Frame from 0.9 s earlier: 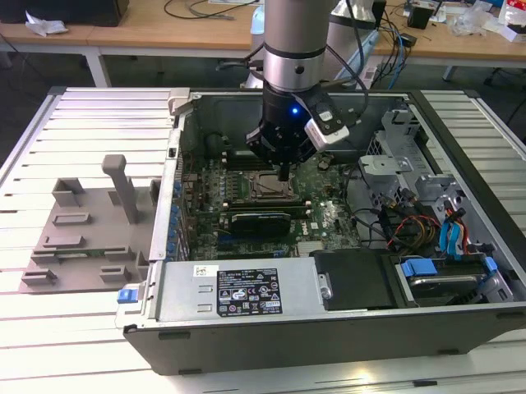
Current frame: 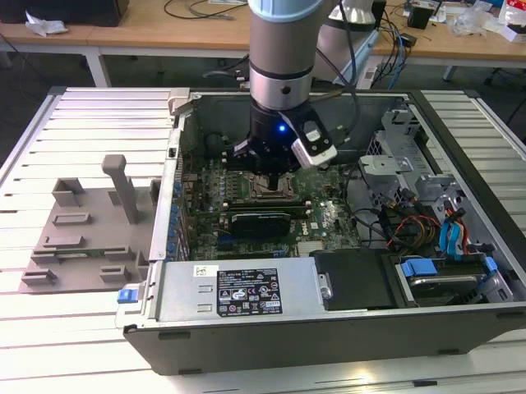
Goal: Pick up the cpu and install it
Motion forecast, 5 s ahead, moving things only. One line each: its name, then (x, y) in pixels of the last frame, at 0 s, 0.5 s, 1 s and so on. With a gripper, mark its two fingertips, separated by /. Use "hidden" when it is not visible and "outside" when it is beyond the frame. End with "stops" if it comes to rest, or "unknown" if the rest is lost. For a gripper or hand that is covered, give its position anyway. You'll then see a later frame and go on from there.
gripper: (273, 196)/(273, 196) (261, 201)/(261, 201) (260, 205)/(260, 205) (257, 208)/(256, 208) (250, 208)/(250, 208) (248, 207)/(248, 207) (248, 205)/(247, 205) (248, 204)/(248, 204) (250, 211)/(250, 211) stops

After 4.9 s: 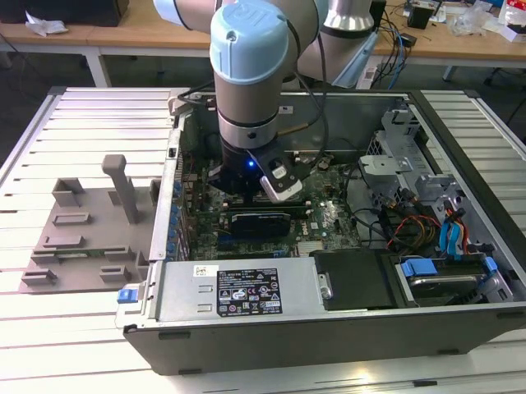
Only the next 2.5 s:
gripper: (250, 210)/(249, 210) (247, 207)/(247, 207) (246, 207)/(246, 207) (252, 204)/(252, 204) (265, 201)/(264, 201) (271, 196)/(271, 196)

